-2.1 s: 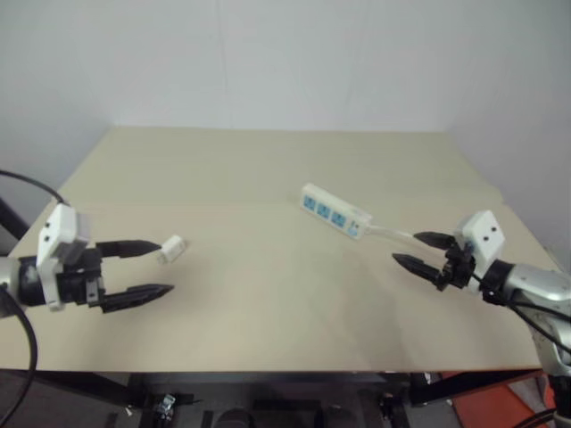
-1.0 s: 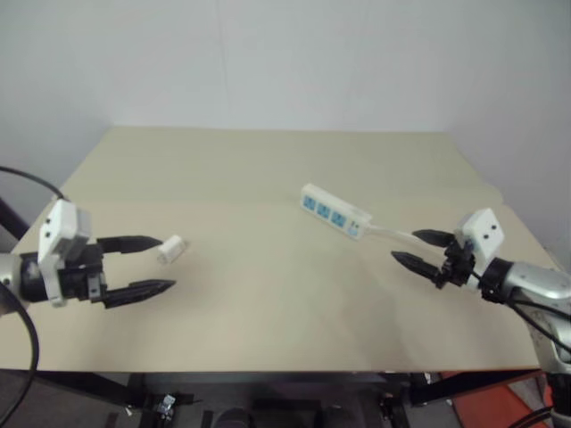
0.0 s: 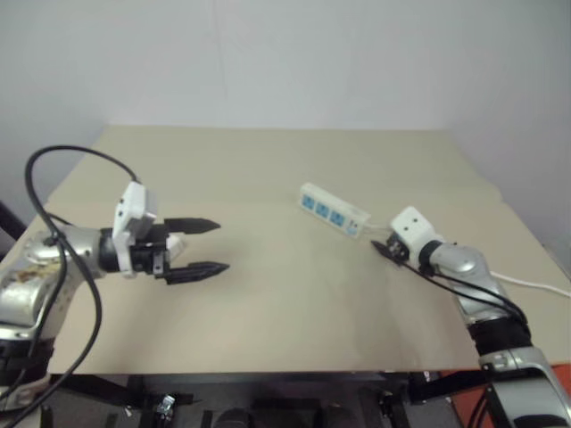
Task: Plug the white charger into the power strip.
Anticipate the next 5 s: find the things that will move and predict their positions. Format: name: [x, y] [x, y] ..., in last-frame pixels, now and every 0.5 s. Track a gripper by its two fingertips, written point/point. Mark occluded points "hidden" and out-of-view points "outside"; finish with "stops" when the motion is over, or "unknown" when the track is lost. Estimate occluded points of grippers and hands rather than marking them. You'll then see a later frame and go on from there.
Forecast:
white power strip with blue sockets: [335, 211] [334, 208] [325, 212] [322, 247] [325, 249] [326, 249] [325, 249] [322, 249] [318, 251] stops
right gripper: [370, 241]/[393, 226] [372, 236]/[382, 232] [362, 227]/[371, 224] [365, 284]/[375, 279] [359, 292]/[376, 277] [352, 277]/[374, 261] [326, 264]/[348, 249] [319, 265]/[343, 250] [316, 267]/[340, 251] [319, 268]/[343, 251] [323, 267]/[347, 250]

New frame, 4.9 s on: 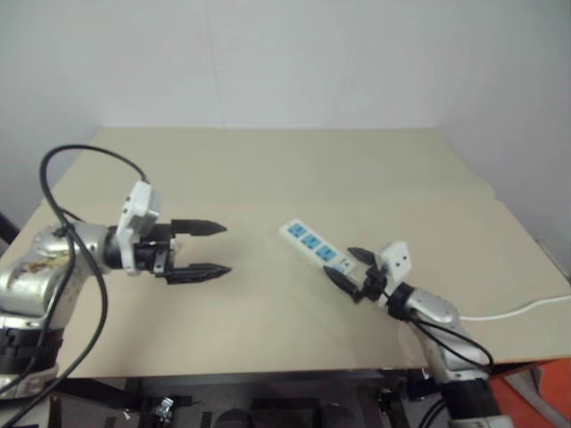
white power strip with blue sockets: [318, 251] [318, 251] [313, 249] [303, 257] [289, 279] [285, 292] [278, 299] [281, 299] stops
white charger: [166, 251] [166, 251] hidden hidden [153, 255] stops
left gripper: [227, 229]/[232, 268] [229, 228]/[234, 267] [228, 228]/[232, 267] [220, 224]/[224, 263] [203, 213]/[208, 251] [187, 213]/[188, 249] [148, 201]/[163, 228] [140, 225]/[162, 247] [142, 234]/[170, 253] [145, 241]/[175, 259] [149, 241]/[176, 256]
right gripper: [323, 266]/[347, 248] [321, 275]/[346, 259] [317, 271]/[340, 256] [312, 277]/[332, 259] [310, 298]/[321, 267] [310, 309]/[315, 275] [304, 316]/[308, 281] [307, 316]/[310, 281] [306, 319]/[310, 283] stops

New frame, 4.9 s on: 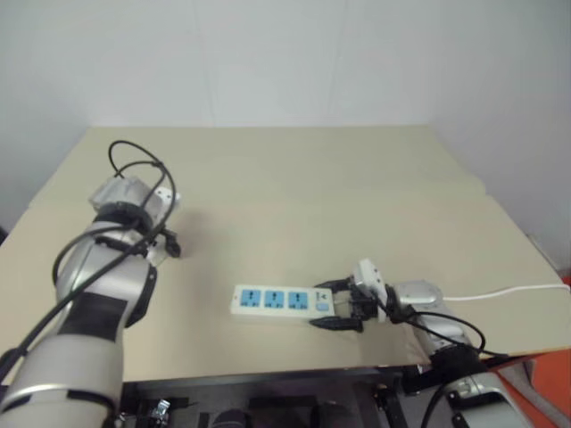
white charger: [156, 254] [161, 253] [194, 232] [238, 221] [277, 251] [289, 272] [294, 286] [294, 289] [294, 292] stops
left gripper: [147, 241]/[177, 257] [158, 244]/[173, 253] [202, 220]/[210, 227] [251, 206]/[253, 214] [291, 237]/[291, 249] [303, 260]/[303, 275] [307, 276]/[308, 291] [306, 280]/[308, 295] [307, 282]/[308, 297] [304, 283]/[305, 299] [302, 284]/[303, 300]

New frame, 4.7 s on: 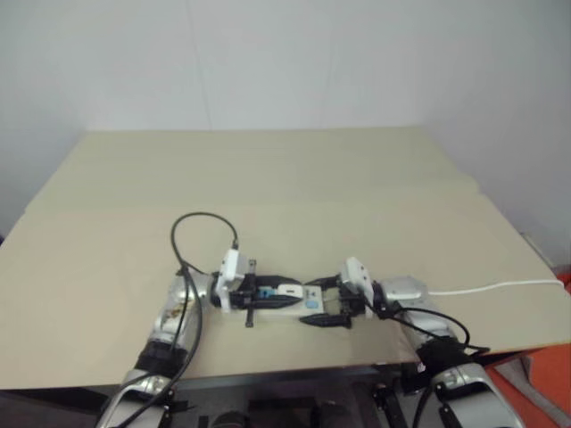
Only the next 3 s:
left gripper: [302, 284]/[303, 300] [302, 285]/[302, 301] [301, 286]/[301, 302] [297, 285]/[297, 302] [279, 276]/[278, 303] [261, 268]/[259, 304] [247, 264]/[244, 306]
right gripper: [299, 319]/[304, 284] [299, 320]/[304, 284] [299, 320]/[304, 285] [300, 320]/[305, 285] [303, 320]/[307, 285] [307, 321]/[310, 285] [318, 314]/[319, 279]

